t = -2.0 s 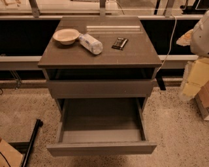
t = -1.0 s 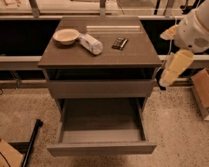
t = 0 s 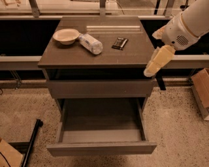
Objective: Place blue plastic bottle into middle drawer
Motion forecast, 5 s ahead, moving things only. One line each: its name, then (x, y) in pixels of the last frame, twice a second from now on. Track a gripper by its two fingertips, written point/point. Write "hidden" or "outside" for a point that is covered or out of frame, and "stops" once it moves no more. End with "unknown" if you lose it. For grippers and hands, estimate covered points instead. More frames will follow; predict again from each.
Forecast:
clear plastic bottle with blue label: (90, 43) (90, 43) (90, 43) (90, 43) (90, 43) (90, 43) (90, 43) (90, 42) (92, 41) (97, 40) (103, 37)
white bowl: (66, 36) (66, 36) (66, 36) (66, 36) (66, 36) (66, 36) (66, 36) (66, 36) (63, 37) (60, 38) (60, 38)
robot gripper with yellow fingers: (147, 74)/(153, 35) (131, 69)/(142, 37) (114, 65)/(129, 38) (106, 57)/(120, 32) (102, 56)/(117, 31) (90, 54)/(105, 33) (82, 53)/(97, 33) (81, 52)/(93, 36) (86, 48)/(95, 36) (94, 45)/(100, 34) (101, 43)/(107, 31)

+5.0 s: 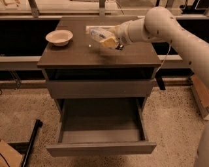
clear plastic bottle with blue label: (103, 37) (110, 36) (116, 49) (119, 61) (116, 61) (116, 66) (117, 75) (120, 87) (122, 97) (121, 101) (120, 106)
robot gripper with yellow fingers: (101, 43)/(107, 31) (112, 42)/(116, 29) (121, 54)/(122, 40) (127, 66)/(125, 52) (125, 65)/(122, 52) (126, 70)/(122, 56) (127, 79)/(123, 65) (128, 91)/(126, 77) (128, 102)/(128, 88) (127, 107)/(127, 93) (127, 111)/(126, 97)

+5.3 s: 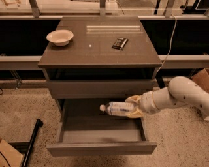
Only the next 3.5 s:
clear plastic bottle with blue label: (120, 109) (118, 112) (117, 115) (115, 120) (112, 124) (108, 128) (107, 133) (108, 136)
robot gripper with yellow fingers: (126, 114)/(126, 100) (125, 118)/(124, 104) (124, 121)/(122, 107) (122, 125)/(120, 111) (118, 129)/(118, 116) (114, 133)/(114, 121) (113, 138)/(114, 119) (112, 142)/(116, 116)

